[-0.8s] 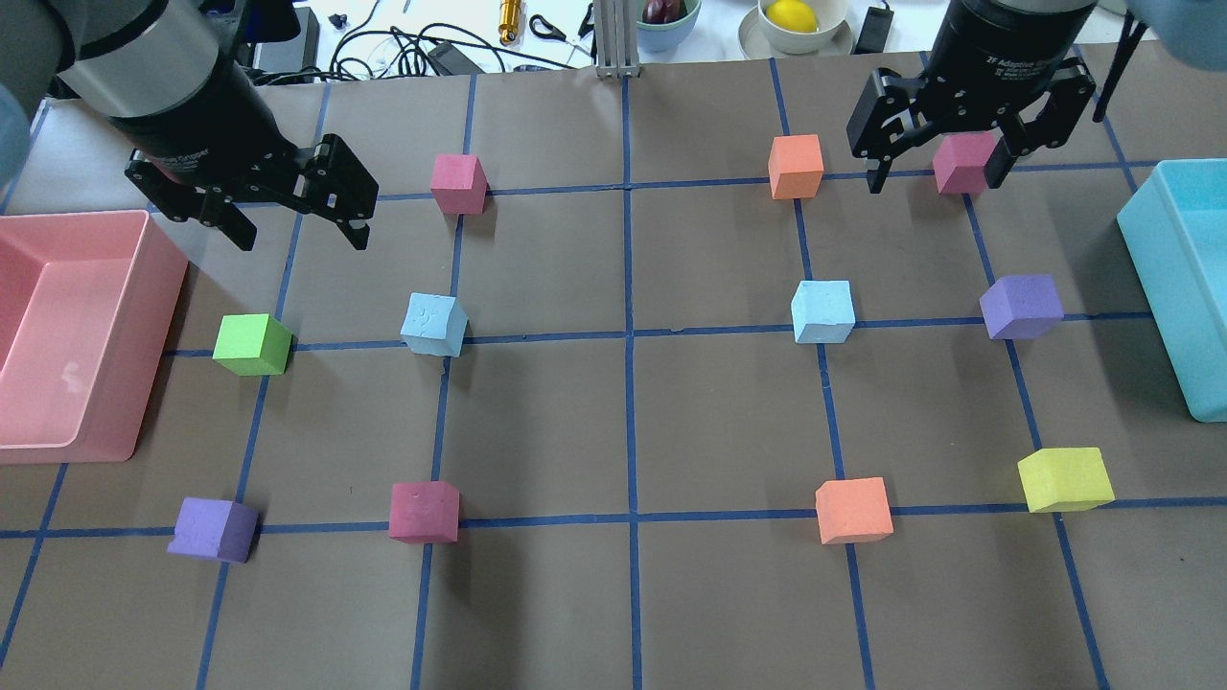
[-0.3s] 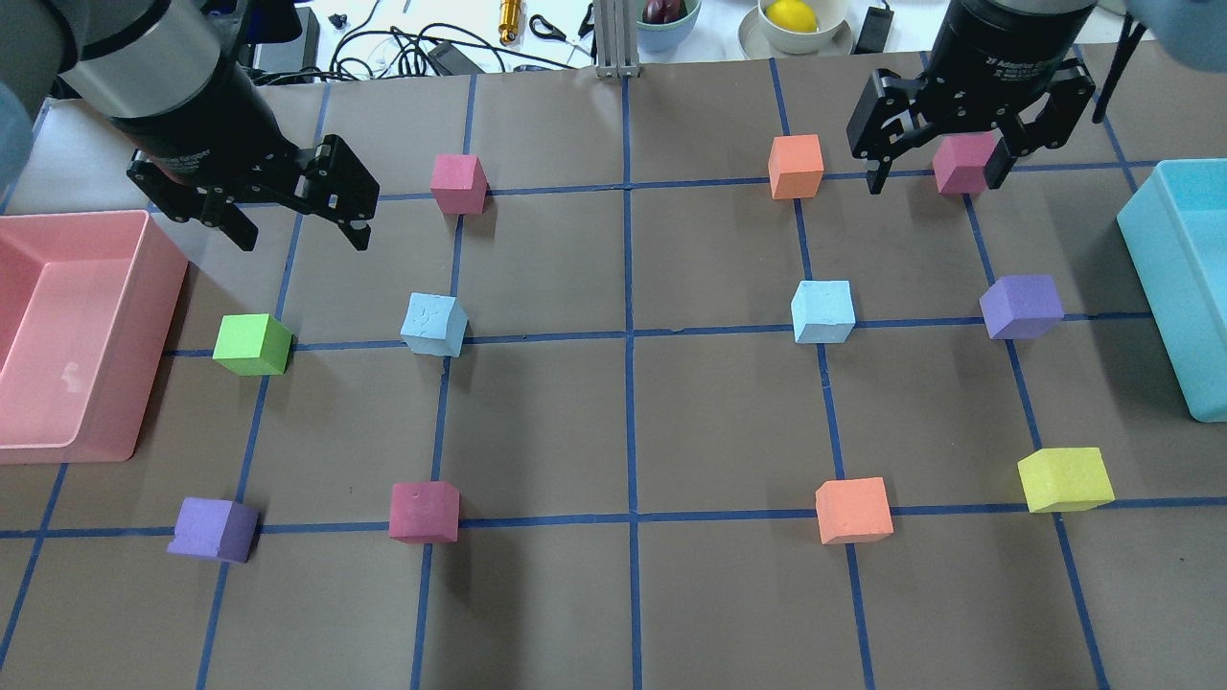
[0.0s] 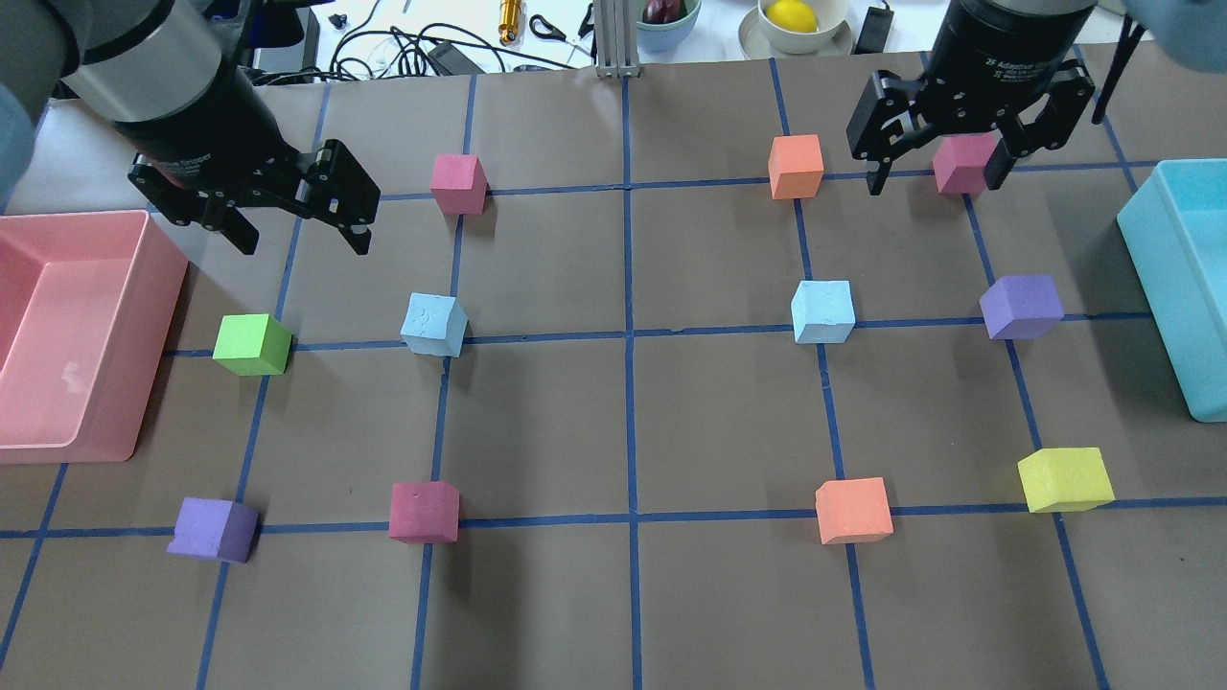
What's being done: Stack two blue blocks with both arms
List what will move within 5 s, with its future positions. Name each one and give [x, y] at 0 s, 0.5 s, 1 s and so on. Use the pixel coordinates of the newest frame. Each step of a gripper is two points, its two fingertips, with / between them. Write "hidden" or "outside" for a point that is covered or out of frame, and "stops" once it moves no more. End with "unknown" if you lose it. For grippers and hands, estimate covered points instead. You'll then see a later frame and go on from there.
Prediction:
light blue block: [433, 324] [433, 324] [433, 324] [433, 324] [433, 324] [433, 324] [433, 324] [433, 324] [435, 323] [434, 302] [430, 270]
light blue block: [822, 310] [822, 310] [822, 310] [822, 310] [822, 310] [822, 310] [824, 284] [770, 219] [684, 177] [646, 184] [634, 193]
robot's left gripper: [262, 250]/[364, 250] [286, 270]/[383, 270] [350, 273]/[429, 274] [380, 300]/[450, 304] [393, 309]/[459, 313] [401, 330]/[466, 333] [407, 327]/[470, 331] [410, 329]/[470, 332] [422, 333]/[459, 335] [421, 311]/[459, 314] [416, 277]/[454, 279]
robot's right gripper: [876, 187]/[983, 183] [870, 218]/[973, 215] [834, 260]/[921, 258] [809, 303]/[884, 302] [803, 324]/[874, 322] [796, 318]/[863, 315] [806, 304]/[848, 302] [763, 211]/[806, 209] [663, 172]/[700, 173] [630, 186]/[665, 189] [618, 195]/[654, 198]

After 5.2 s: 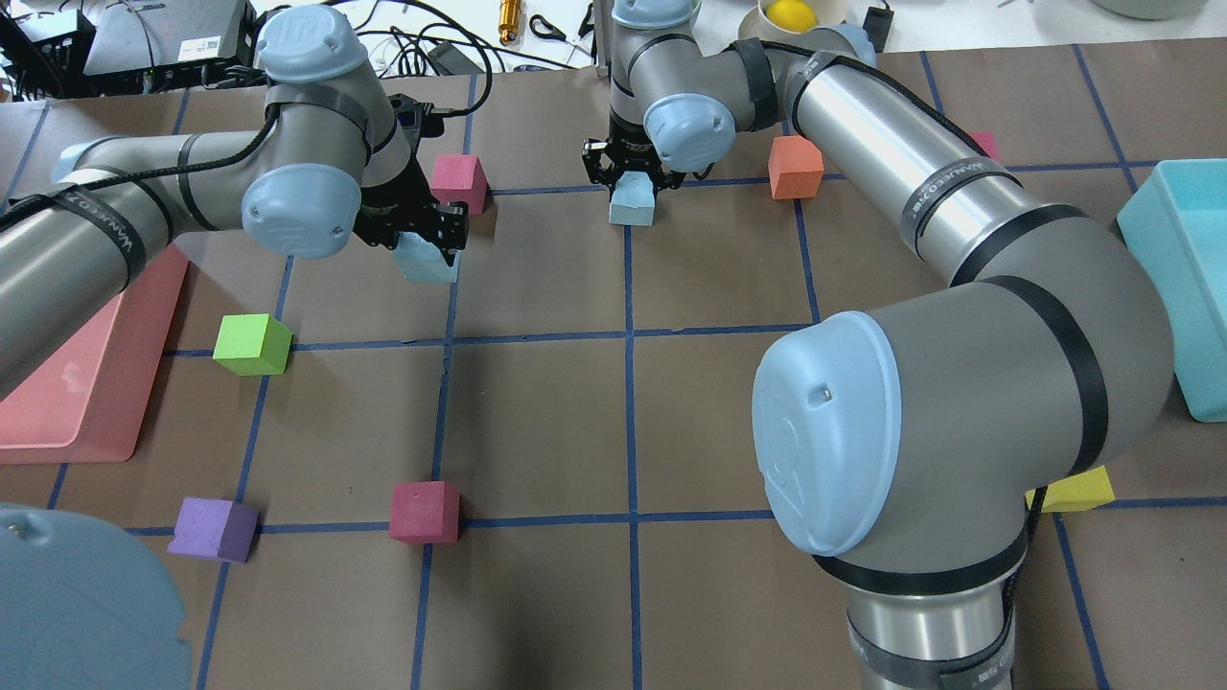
light blue block: [427, 253] [433, 232] [472, 210] [515, 188] [558, 166] [604, 162] [614, 168] stops
robot's left gripper: [413, 261]/[451, 262] [418, 241]/[456, 241] [435, 221]/[474, 219] [466, 199]/[505, 196] [542, 171]/[580, 166] [589, 167]/[626, 161] [596, 177]/[632, 172] [600, 180]/[635, 175] [602, 178]/[640, 173] [590, 178]/[653, 169] [583, 143]/[654, 133]
robot's right gripper: [617, 196]/[652, 199] [599, 194]/[652, 199] [608, 172]/[671, 178] [712, 141]/[787, 143] [819, 206]/[908, 205] [845, 266]/[941, 264] [831, 257]/[928, 259] [837, 254]/[935, 256] [840, 258]/[939, 260] stops

